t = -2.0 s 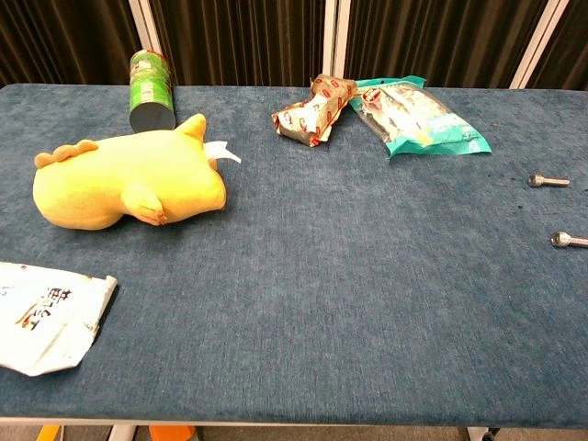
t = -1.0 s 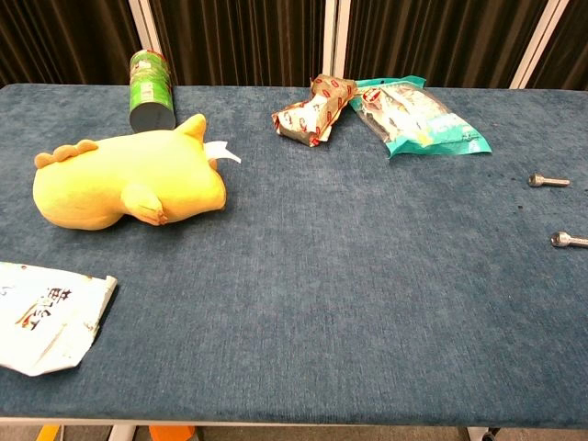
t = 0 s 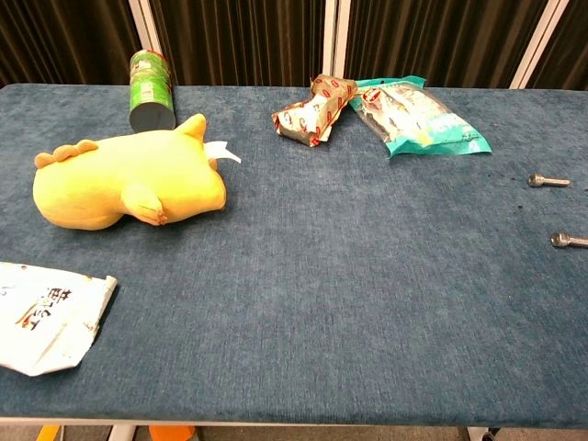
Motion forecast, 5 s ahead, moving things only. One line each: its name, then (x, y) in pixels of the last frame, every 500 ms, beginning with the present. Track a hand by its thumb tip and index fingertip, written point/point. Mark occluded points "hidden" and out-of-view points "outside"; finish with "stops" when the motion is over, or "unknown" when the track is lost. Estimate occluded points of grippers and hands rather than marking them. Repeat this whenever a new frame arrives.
silver socket-head bolt: (571, 241) (571, 241) (571, 241) (572, 241) (574, 240) (578, 233) (582, 220) (577, 217) (569, 209) (564, 212) (558, 211)
right robot hand: outside outside (586, 245)/(580, 230) (586, 249)/(584, 237) (586, 244)/(586, 234) (586, 233)/(586, 224) (586, 221)/(586, 212) (586, 217)/(586, 208) (586, 212)/(577, 200) (578, 211)/(570, 201) (572, 212)/(562, 200)

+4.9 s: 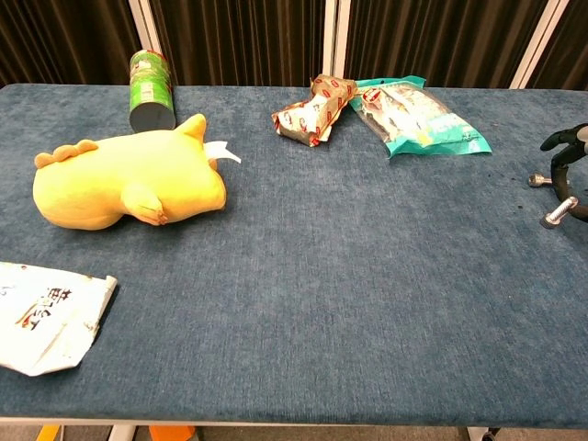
silver socket-head bolt: (548, 181) (548, 181) (548, 181) (548, 181) (548, 181) (548, 181) (548, 182) (550, 183) (552, 180) (551, 173) (555, 169)
right robot hand: (572, 211)/(564, 201) (573, 209)/(556, 190) (585, 195)/(559, 166) outside outside (566, 193)/(545, 172) (563, 190)/(551, 178) (564, 189)/(557, 179) (567, 184)/(561, 175) (568, 175)/(561, 164) (567, 167)/(561, 157)

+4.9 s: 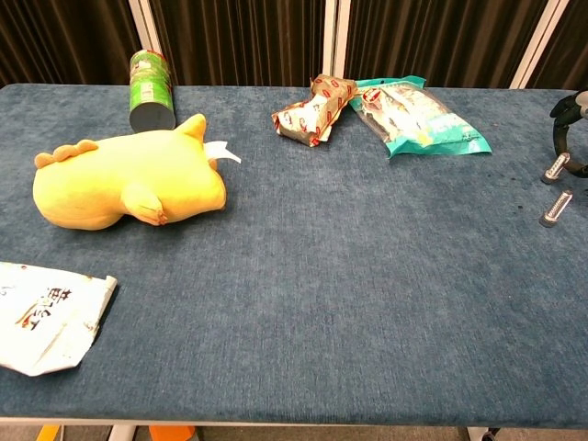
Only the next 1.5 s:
right robot hand: (567, 166)/(560, 156) (569, 169)/(562, 159) (569, 173)/(545, 138) outside

